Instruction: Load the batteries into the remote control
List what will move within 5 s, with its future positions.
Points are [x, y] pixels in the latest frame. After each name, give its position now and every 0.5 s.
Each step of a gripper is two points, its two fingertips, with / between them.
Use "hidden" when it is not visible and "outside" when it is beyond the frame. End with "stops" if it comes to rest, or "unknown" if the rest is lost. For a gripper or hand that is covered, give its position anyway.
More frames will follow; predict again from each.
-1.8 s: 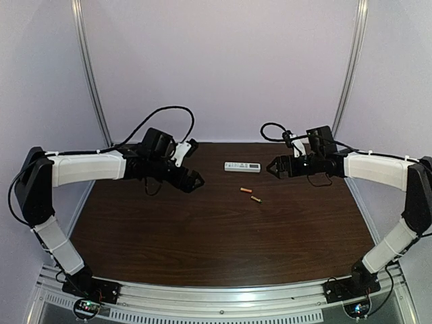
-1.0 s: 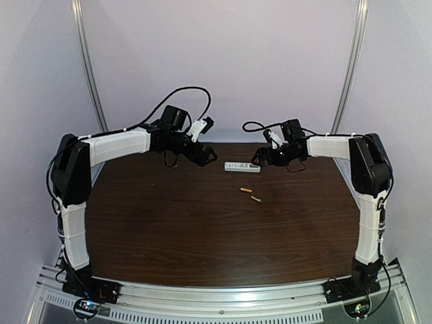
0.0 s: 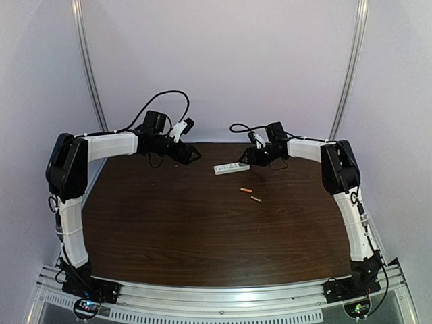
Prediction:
white remote control: [232, 168] [210, 173] [210, 173] [211, 174] [204, 181] [208, 189] [215, 211] [219, 232] [224, 234] [225, 220] [224, 195]
left gripper: [201, 157]/[200, 155] [202, 170]/[200, 168] [204, 173]/[202, 169] [205, 179]/[201, 173] [199, 188]/[195, 181] [200, 197]/[197, 190] [200, 220]/[202, 210] [200, 240]/[206, 228] [202, 239]/[208, 228] [194, 209]/[201, 197] [187, 180]/[187, 164]
right gripper: [239, 162]/[240, 160] [220, 168]/[222, 166] [223, 167]/[225, 165] [238, 142]/[239, 140] [251, 142]/[252, 140] [255, 163]/[258, 151] [250, 206]/[252, 179] [239, 243]/[239, 210] [232, 243]/[232, 225] [232, 228]/[233, 211] [228, 204]/[233, 191]

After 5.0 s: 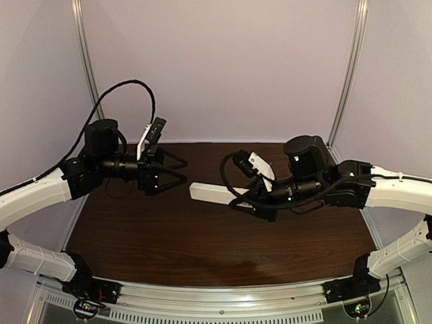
white remote control: [225, 196] [218, 185] [214, 179] [215, 181] [218, 183] [221, 183] [224, 184] [226, 185] [225, 185] stops
white battery cover: [205, 188] [199, 176] [195, 170] [196, 173] [199, 175] [202, 176] [206, 177] [209, 178] [207, 178] [204, 179] [197, 198]
left gripper: [186, 180]/[187, 163] [197, 179]/[193, 167] [204, 177]/[198, 170] [204, 176]/[199, 172] [204, 176]/[200, 172] [204, 177]/[200, 173] [203, 177]/[200, 174] [200, 176]/[199, 173] [203, 178]/[201, 175] [210, 182]/[207, 178] [210, 181]/[207, 178]
right gripper: [229, 205]/[234, 192] [222, 194]/[226, 185] [218, 188]/[221, 182] [220, 191]/[223, 184] [223, 193]/[226, 186] [226, 193]/[229, 186] stops

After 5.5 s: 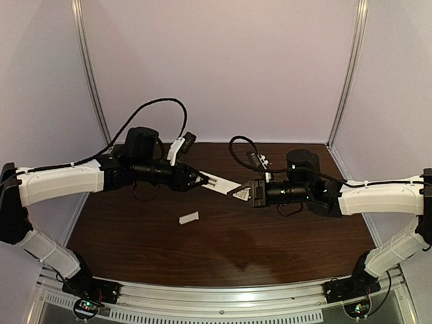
white remote control: [222, 186] [239, 186] [239, 201] [237, 210] [236, 212] [240, 199] [247, 184] [258, 178] [287, 172] [295, 180] [296, 181]
white battery cover: [189, 218] [212, 237] stops
left gripper: [209, 180]/[206, 178] [201, 186]/[200, 184] [211, 210]/[208, 188] [218, 221]/[216, 196] [222, 221]/[221, 204] [229, 211]/[224, 196] [239, 202]/[228, 186] [243, 203]/[230, 180] [239, 183]/[233, 174] [245, 196]/[242, 187] [247, 194]/[245, 187]
right gripper: [227, 194]/[229, 188] [241, 193]/[244, 188] [243, 207]/[245, 201] [244, 216]/[245, 210] [242, 218]/[244, 212] [246, 200]/[248, 197] [253, 176]/[257, 177] [264, 168]/[268, 170] [293, 163]/[296, 166] [299, 172]/[303, 175] [300, 172]/[304, 176]

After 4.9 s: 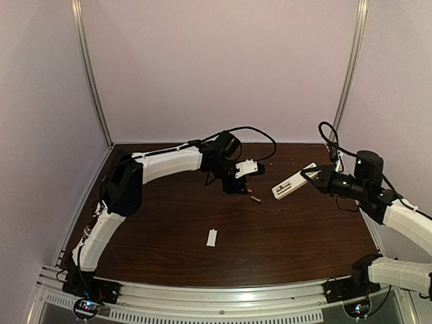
white remote control: [296, 181] [296, 182] [296, 182] [296, 182] [295, 183] [294, 182] [294, 182] [294, 182] [293, 183] [286, 189] [260, 198]
orange battery: [246, 190] [246, 190] [246, 190] [246, 190] [238, 193] [220, 201] [203, 210] [203, 210] [203, 211] [207, 203] [217, 191]
left gripper: [247, 193]/[245, 187] [247, 196]/[245, 188] [248, 192]/[247, 188] [246, 192]/[245, 188] [236, 195]/[235, 191] [218, 203]/[217, 199] [201, 213]/[200, 209] [203, 213]/[201, 209] [205, 213]/[202, 209] [208, 205]/[205, 202] [219, 193]/[215, 190]
right gripper: [300, 172]/[304, 176] [300, 173]/[304, 176] [300, 173]/[303, 177] [300, 173]/[303, 177] [300, 173]/[303, 177] [299, 173]/[303, 177] [298, 173]/[302, 176] [298, 173]/[302, 177] [298, 174]/[301, 177] [291, 180]/[294, 183] [264, 188]/[268, 191]

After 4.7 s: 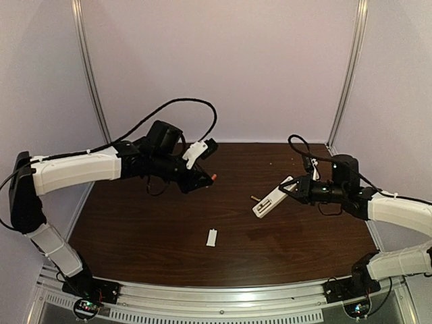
white remote control: [274, 197] [251, 199] [243, 204] [241, 205] [241, 205] [241, 205] [241, 206] [241, 208] [239, 210] [235, 218] [229, 230]
orange battery: [211, 181] [221, 198] [228, 204] [231, 208] [232, 209] [231, 210] [231, 212] [231, 215] [230, 218] [227, 229] [223, 243]
left gripper: [213, 183]/[209, 180] [223, 200]/[219, 197] [229, 206]/[226, 202] [232, 210]/[229, 206] [234, 211]/[230, 208] [233, 212]/[230, 208] [233, 214]/[229, 211] [232, 217]/[229, 214] [218, 213]/[215, 203] [213, 222]/[212, 212] [219, 237]/[219, 234]
right gripper: [278, 187]/[282, 190] [254, 189]/[258, 192] [247, 194]/[251, 196] [245, 194]/[249, 197] [244, 194]/[248, 196] [244, 194]/[248, 196] [244, 195]/[248, 198] [244, 198]/[248, 200] [242, 199]/[246, 202] [235, 207]/[240, 210] [228, 218]/[232, 221]

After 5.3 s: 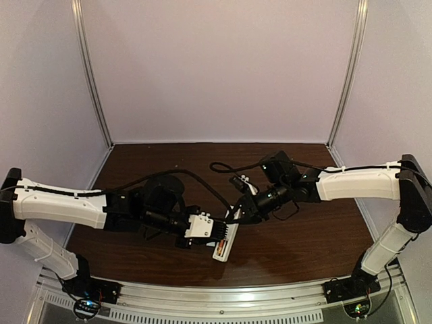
white remote control: [227, 234] [225, 234] [225, 234] [227, 236] [230, 238] [230, 237] [231, 234] [231, 227] [255, 215] [279, 202] [297, 193]
orange battery: [221, 247] [219, 247] [220, 248] [222, 250] [224, 251] [226, 251] [227, 249] [225, 241] [247, 227] [271, 213] [288, 202]
left gripper: [221, 241]/[221, 238] [221, 243]/[221, 240] [222, 244]/[222, 241] [224, 245]/[224, 243] [226, 247]/[226, 244] [227, 248]/[227, 245] [228, 248]/[228, 246] [224, 229]/[224, 226] [233, 220]/[232, 215] [244, 214]/[242, 206] [252, 209]/[248, 200]
right gripper: [225, 222]/[230, 225] [223, 222]/[228, 225] [223, 223]/[228, 226] [226, 225]/[230, 228] [227, 226]/[232, 229] [228, 226]/[233, 228] [229, 223]/[234, 226] [231, 215]/[235, 218] [255, 204]/[260, 207] [281, 191]/[285, 194] [300, 182]/[304, 186]

